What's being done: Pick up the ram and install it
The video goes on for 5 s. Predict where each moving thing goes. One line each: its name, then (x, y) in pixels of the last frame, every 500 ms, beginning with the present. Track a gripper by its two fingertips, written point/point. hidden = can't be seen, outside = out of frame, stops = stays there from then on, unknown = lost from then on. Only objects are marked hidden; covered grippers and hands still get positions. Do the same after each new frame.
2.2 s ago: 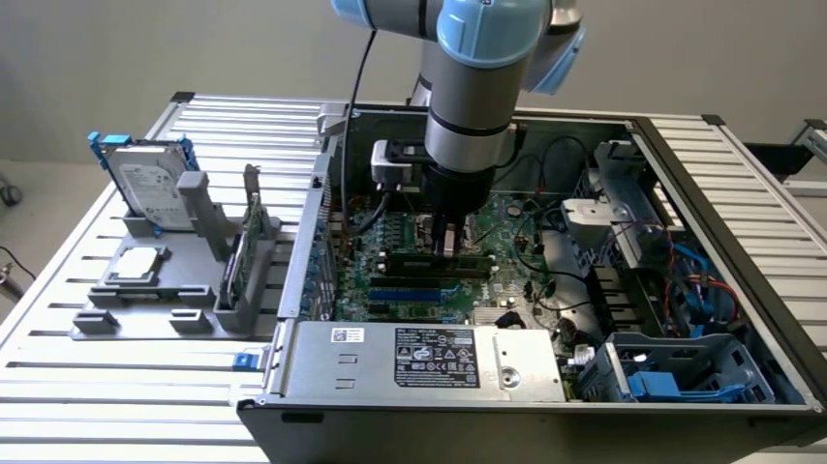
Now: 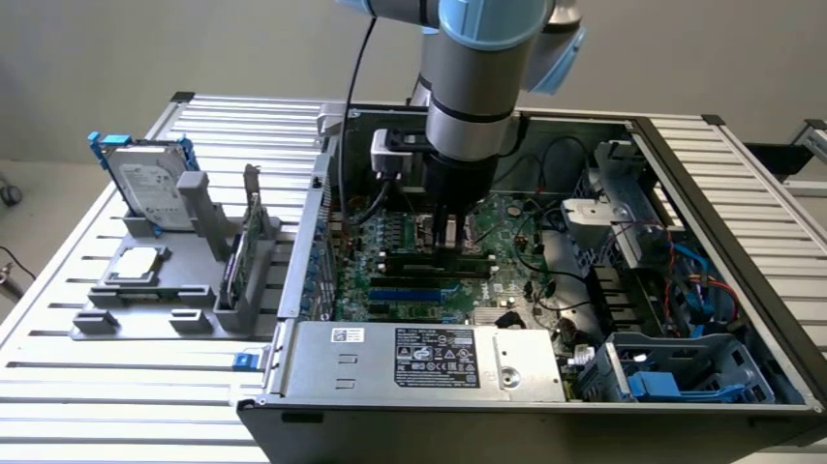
gripper: (439, 249)/(439, 264) (439, 241)/(440, 256) (440, 242)/(440, 248) (440, 245)/(440, 245) (439, 247)/(439, 247) stops

